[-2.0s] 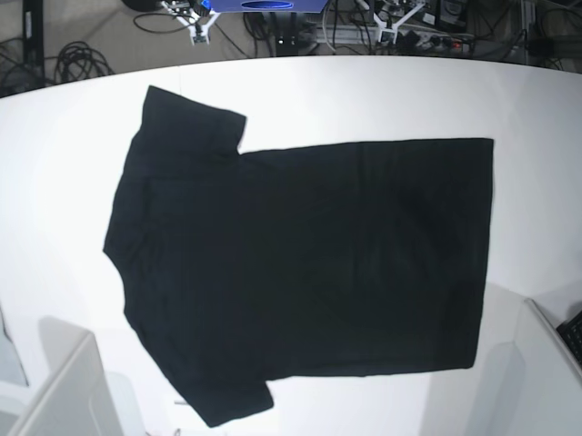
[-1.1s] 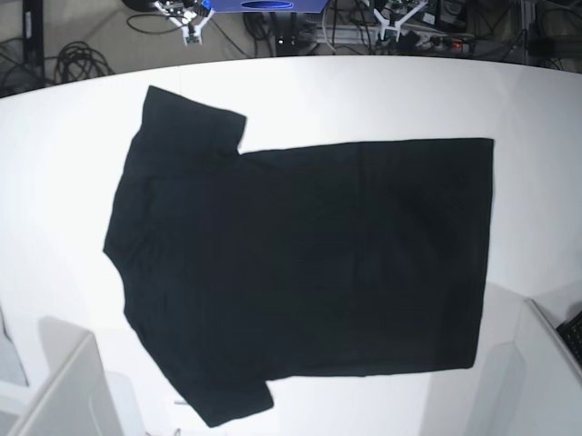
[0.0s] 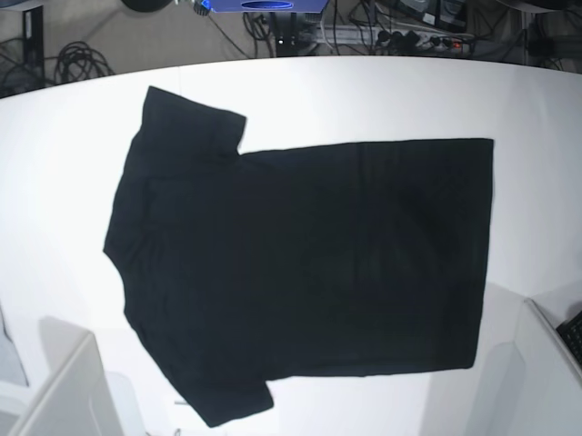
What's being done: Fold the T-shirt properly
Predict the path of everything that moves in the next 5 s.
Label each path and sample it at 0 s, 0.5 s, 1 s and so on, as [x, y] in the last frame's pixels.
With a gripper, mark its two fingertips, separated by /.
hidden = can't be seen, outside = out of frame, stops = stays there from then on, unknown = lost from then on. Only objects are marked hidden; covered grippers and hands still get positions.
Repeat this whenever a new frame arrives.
black T-shirt: [288, 256] [288, 256] [288, 256] [288, 256] [288, 256] [288, 256] [288, 256] [288, 255] [288, 253] [285, 242] [282, 225]
robot's left gripper: outside [443, 4]/[443, 4] [475, 45]/[474, 45] [476, 99]/[476, 99] [513, 124]/[483, 131] [521, 130]/[487, 140] [514, 132]/[484, 147] [495, 152]/[466, 167] [476, 156]/[475, 157] [467, 134]/[467, 134] [469, 111]/[468, 112]
robot's right gripper: outside outside [106, 61]/[106, 61] [140, 129]/[140, 129] [139, 146]/[118, 138] [148, 138]/[129, 130] [153, 132]/[151, 131] [155, 133]/[155, 132] [150, 131]/[149, 131] [137, 110]/[137, 109] [140, 78]/[140, 78]

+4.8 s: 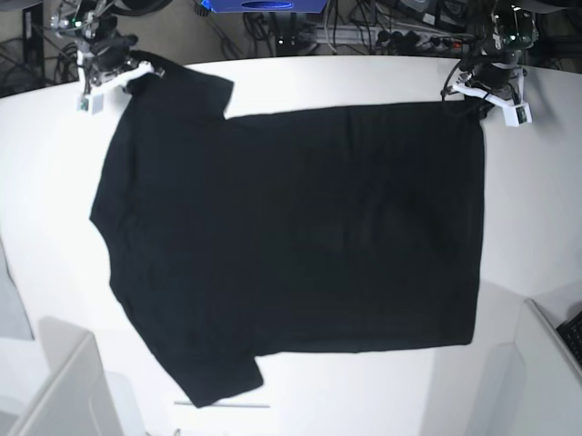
black T-shirt: [282, 228] [281, 220] [280, 219] [281, 235] [282, 247] [283, 252] [283, 256] [284, 259] stops
robot's left gripper: [471, 119]/[470, 119] [469, 116]/[468, 116] [466, 149]/[465, 150] [465, 179]/[464, 180] [467, 190]/[466, 190] [474, 211]/[474, 211] [474, 217]/[474, 218] [476, 230]/[475, 230] [475, 230]/[474, 230] [486, 228]/[483, 230] [522, 190]/[491, 216]
robot's right gripper: [136, 92]/[135, 92] [138, 84]/[138, 84] [131, 125]/[130, 125] [121, 172]/[120, 172] [122, 207]/[122, 207] [133, 222]/[132, 222] [143, 242]/[142, 242] [138, 251]/[137, 251] [134, 256]/[133, 255] [141, 257]/[126, 251] [103, 214]/[84, 195]

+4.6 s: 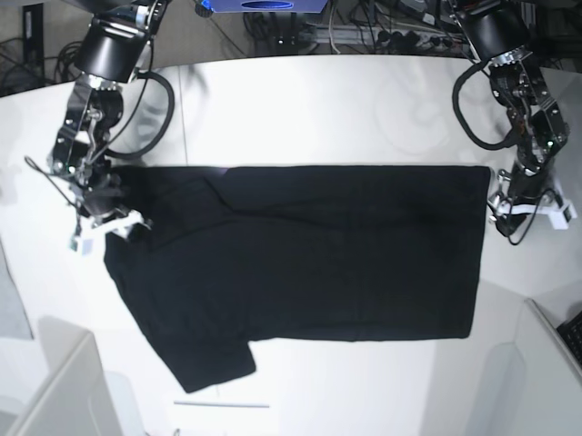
black T-shirt: [284, 261] [284, 261] [284, 261] [284, 261] [284, 261] [284, 255] [284, 233] [283, 202] [280, 177] [284, 174] [298, 170]
robot's left gripper: [512, 221]/[497, 235] [508, 173]/[479, 199] [497, 173]/[471, 198] [497, 184]/[472, 211] [487, 186]/[477, 198] [474, 183]/[473, 184] [478, 155]/[476, 157] [482, 129]/[480, 131] [479, 99]/[477, 100] [486, 95]/[485, 96] [526, 107]/[497, 127]
robot's right gripper: [136, 248]/[118, 238] [108, 202]/[87, 180] [108, 182]/[95, 156] [110, 198]/[97, 173] [113, 198]/[104, 183] [108, 185]/[107, 184] [104, 160]/[103, 158] [95, 138]/[94, 137] [85, 115]/[84, 113] [87, 113]/[84, 109] [86, 132]/[73, 114]

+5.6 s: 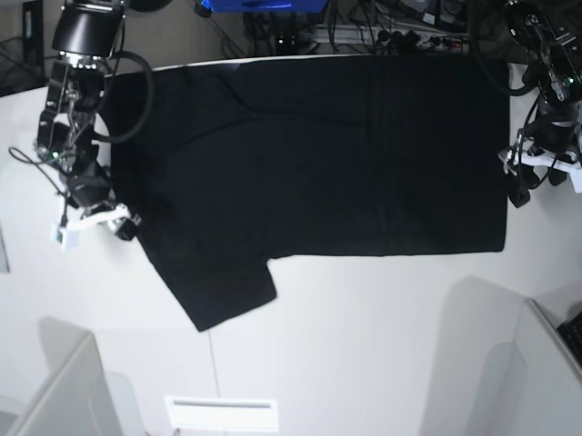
black T-shirt: [301, 169] [301, 169] [301, 169] [301, 169] [301, 169] [301, 169] [301, 169] [300, 167] [300, 163] [299, 153] [297, 138]
robot's left gripper: [548, 185]/[516, 203] [551, 184]/[522, 205] [550, 181]/[522, 202] [558, 174]/[532, 197] [537, 217]/[511, 239] [508, 250]/[479, 270] [493, 253]/[491, 254] [490, 252]/[489, 252] [514, 245]/[513, 246] [517, 224]/[516, 225] [508, 193]/[507, 193]
robot's right gripper: [125, 239]/[107, 226] [152, 287]/[129, 273] [176, 291]/[147, 282] [170, 284]/[161, 281] [166, 282]/[166, 281] [167, 282]/[166, 282] [167, 282]/[166, 282] [156, 289]/[155, 289] [145, 273]/[144, 273] [136, 254]/[135, 253] [122, 234]/[121, 234]

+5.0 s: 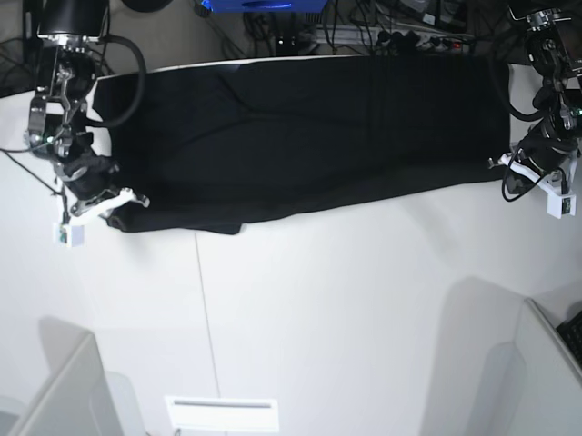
black T-shirt: [297, 138] [297, 129] [296, 126] [296, 123] [298, 122] [299, 122] [300, 122] [300, 150] [300, 178] [301, 195] [302, 195]
robot's left gripper: [508, 193]/[507, 193] [519, 181]/[517, 182] [517, 170]/[516, 170] [516, 163]/[514, 163] [512, 141]/[510, 141] [511, 140]/[510, 140] [499, 138]/[492, 139] [480, 127]/[480, 127] [474, 187]/[474, 187] [506, 202]/[506, 202] [543, 174]/[540, 176]
robot's right gripper: [122, 234]/[121, 234] [118, 205]/[118, 205] [125, 184]/[124, 184] [106, 176]/[106, 176] [117, 151]/[116, 151] [119, 147]/[115, 144] [124, 157]/[117, 153] [136, 144]/[136, 144] [130, 199]/[130, 199] [130, 247]/[129, 247] [140, 221]/[139, 221]

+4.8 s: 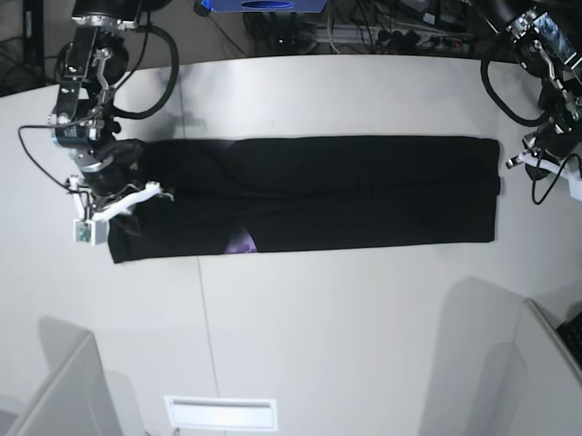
black T-shirt: [302, 195] [302, 195] [302, 195] [307, 194] [309, 193] [311, 192] [301, 193] [293, 194] [287, 194] [280, 195] [277, 195]
robot's left gripper: [529, 181]/[529, 181] [533, 164]/[501, 187] [496, 194]/[476, 210] [492, 196]/[490, 198] [524, 201]/[521, 202] [472, 206]/[469, 206] [405, 204]/[402, 204] [357, 211]/[354, 211] [327, 211]/[324, 212] [322, 215]/[319, 215] [315, 213]/[312, 213]
robot's right gripper: [135, 239]/[134, 239] [150, 209]/[149, 209] [151, 203]/[150, 203] [149, 204]/[148, 203] [149, 202]/[149, 202] [154, 197]/[154, 197] stops

